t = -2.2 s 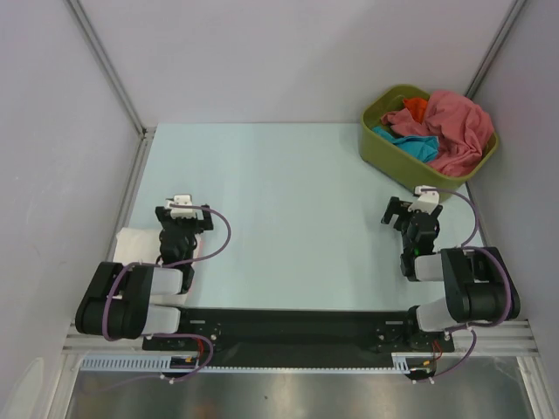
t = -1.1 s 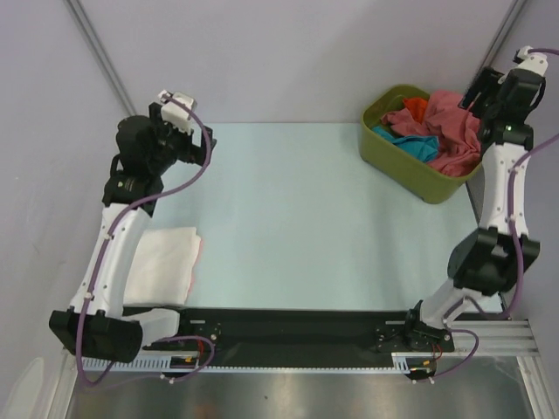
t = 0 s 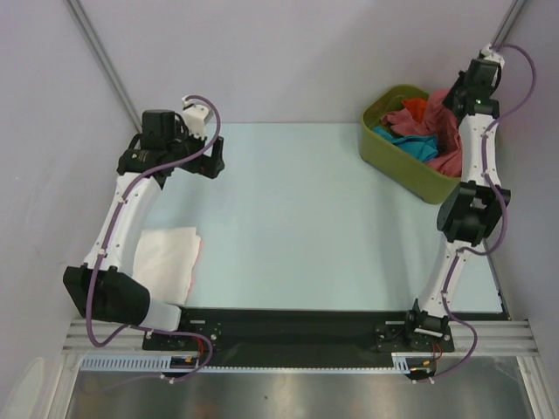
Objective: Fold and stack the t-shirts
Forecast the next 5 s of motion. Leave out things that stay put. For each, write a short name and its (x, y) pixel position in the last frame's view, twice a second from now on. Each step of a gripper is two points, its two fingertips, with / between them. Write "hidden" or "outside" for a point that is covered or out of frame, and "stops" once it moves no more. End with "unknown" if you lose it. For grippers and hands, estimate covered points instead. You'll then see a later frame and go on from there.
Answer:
pink t-shirt: (448, 129) (385, 131) (300, 207) (303, 225) (302, 228) (302, 229) (302, 229) (302, 229) (302, 229) (302, 229) (305, 207)
orange t-shirt: (423, 118) (414, 136) (372, 161) (375, 156) (375, 154) (387, 138) (404, 135) (411, 159) stops
robot's left gripper: (196, 155)/(223, 165) (190, 135)/(219, 147) (172, 128)/(203, 138) (195, 168)/(221, 177) (200, 168)/(225, 175) (200, 167)/(225, 174) (204, 166)/(227, 173) (249, 189)/(264, 206) (290, 204)/(297, 221) (291, 197)/(299, 212) (292, 204)/(292, 204)
robot's right gripper: (451, 100)/(451, 100) (398, 6)/(398, 6) (309, 98)/(309, 98) (295, 150)/(320, 147) (340, 155)/(365, 155) (363, 130)/(363, 130) (488, 77)/(492, 80) (413, 123)/(447, 131) (368, 230)/(389, 236) (352, 253)/(373, 260) (363, 251)/(363, 251)

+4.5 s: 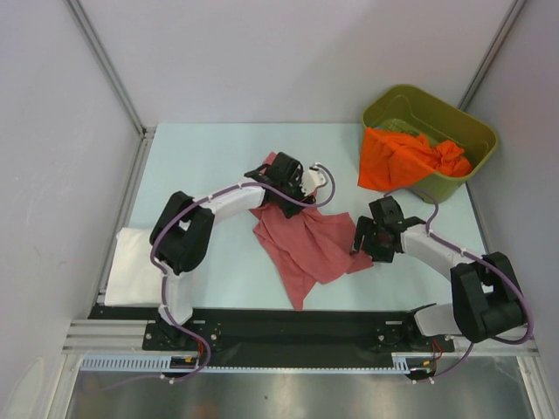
pink t-shirt: (302, 229) (305, 206) (308, 184) (289, 146) (283, 139) (288, 144) (295, 169) (273, 212) (277, 212) stops
robot's left gripper: (291, 197)/(299, 213) (292, 200)/(292, 200) (226, 118)/(226, 118) (115, 66)/(115, 66) (117, 74)/(117, 74) (91, 86)/(91, 86) (125, 69)/(125, 69) (193, 118)/(193, 118) (184, 122)/(204, 132) (191, 135)/(213, 151) (210, 239)/(217, 261)
robot's right gripper: (352, 253)/(372, 259) (365, 248)/(365, 248) (415, 140)/(415, 140) (445, 76)/(445, 76) (422, 54)/(422, 54) (484, 68)/(484, 68) (438, 12)/(438, 12) (331, 91)/(331, 91) (323, 98)/(344, 96) (346, 132)/(377, 133) (352, 246)/(381, 251)

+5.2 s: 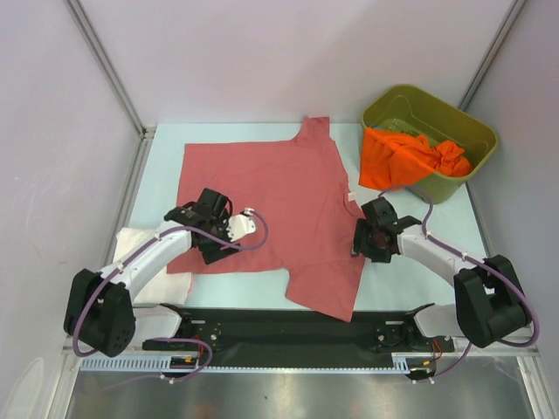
pink t-shirt: (277, 214) (282, 216) (300, 219) (303, 220) (302, 217) (283, 179) (264, 131) (273, 84) (286, 158) (292, 203) (289, 195)
robot's left gripper: (208, 235)/(216, 257) (206, 242)/(214, 265) (213, 253)/(220, 276) (209, 269)/(211, 277) (208, 255)/(208, 255) (156, 189)/(156, 189) (143, 82)/(143, 82) (126, 42)/(126, 42) (171, 174)/(171, 174) (192, 253)/(192, 253) (193, 210)/(193, 210)
robot's right gripper: (353, 255)/(372, 259) (378, 256)/(378, 256) (399, 253)/(416, 272) (400, 267)/(413, 285) (401, 284)/(401, 284) (393, 194)/(393, 194) (367, 55)/(367, 55) (402, 3)/(402, 3) (394, 155)/(394, 155) (409, 247)/(409, 247) (389, 205)/(389, 205)

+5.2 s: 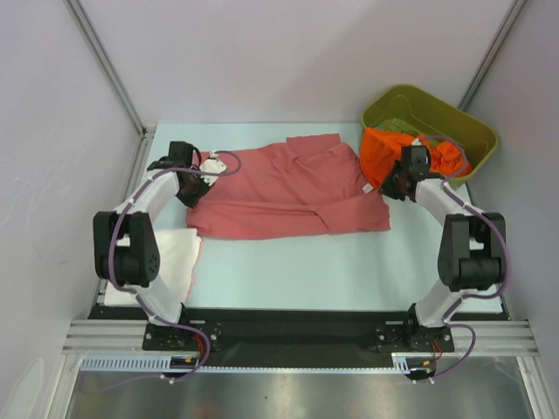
pink t-shirt: (288, 190) (288, 190) (291, 192) (298, 195) (307, 205) (315, 222) stops
robot's left gripper: (195, 204)/(195, 204) (187, 189)/(196, 196) (209, 205)/(218, 219) (214, 228)/(217, 232) (233, 240)/(233, 240) (225, 241)/(235, 253) (210, 232)/(220, 240) (218, 240)/(218, 240) (210, 241)/(210, 241) (201, 244)/(204, 247) (219, 241)/(228, 259)
robot's right gripper: (381, 191)/(381, 191) (371, 180)/(386, 187) (384, 214)/(398, 222) (392, 230)/(392, 230) (423, 254)/(423, 254) (424, 240)/(434, 252) (349, 245)/(361, 245) (349, 249)/(357, 248) (352, 243)/(352, 243) (339, 234)/(356, 232) (405, 252)/(420, 265)

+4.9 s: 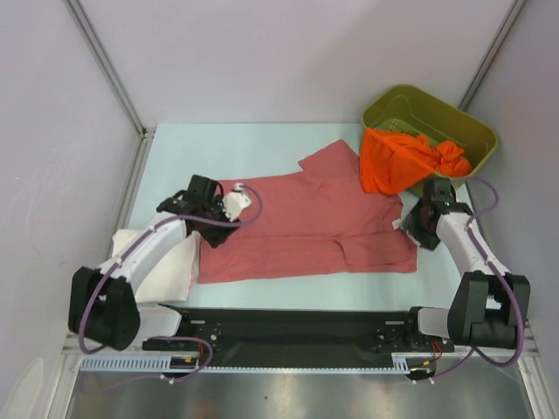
pink t-shirt: (312, 223) (310, 223) (314, 232) (315, 236) stops
orange t-shirt: (410, 160) (410, 160) (410, 160) (410, 160) (410, 160) (410, 160) (411, 154) (437, 151) stops
robot's left gripper: (214, 228)/(224, 242) (212, 276)/(218, 293) (219, 288)/(219, 288) (218, 265)/(220, 292) (202, 194)/(224, 207) (203, 191)/(226, 202) (203, 190)/(226, 201) (200, 188)/(222, 199) (194, 193)/(214, 200) (200, 200)/(217, 207) (205, 195)/(218, 200)
robot's right gripper: (404, 233)/(420, 244) (408, 267)/(410, 269) (416, 281)/(416, 281) (437, 235)/(446, 251) (387, 169)/(411, 175) (391, 181)/(411, 191) (400, 147)/(400, 147) (460, 111)/(479, 132) (381, 109)/(408, 116) (338, 157)/(349, 157) (349, 167)/(368, 167)

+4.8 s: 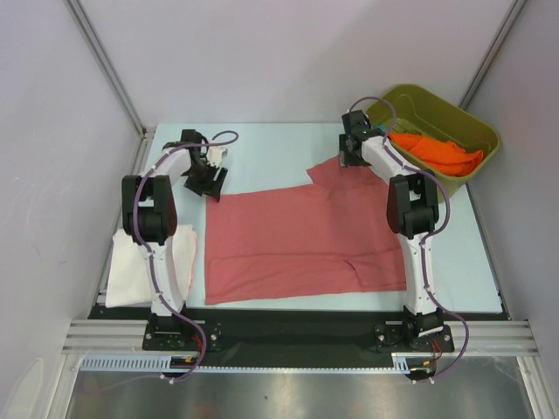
pink t-shirt: (315, 237) (315, 237) (315, 238) (314, 238) (313, 239) (314, 259) stops
robot's left gripper: (203, 195)/(219, 201) (217, 198)/(217, 199) (211, 203)/(211, 203) (205, 204)/(205, 204) (212, 196)/(212, 196) (209, 242)/(209, 242) (211, 241)/(211, 241) (211, 238)/(211, 238) (211, 232)/(211, 232) (210, 228)/(217, 240) (214, 207)/(226, 218)
robot's right gripper: (349, 166)/(365, 165) (347, 166)/(364, 166) (339, 177)/(358, 177) (343, 178)/(343, 178) (362, 177)/(362, 177) (371, 246)/(384, 248) (400, 223)/(411, 232) (394, 236)/(395, 238) (404, 228)/(404, 229) (404, 231)/(414, 238) (343, 212)/(356, 212)

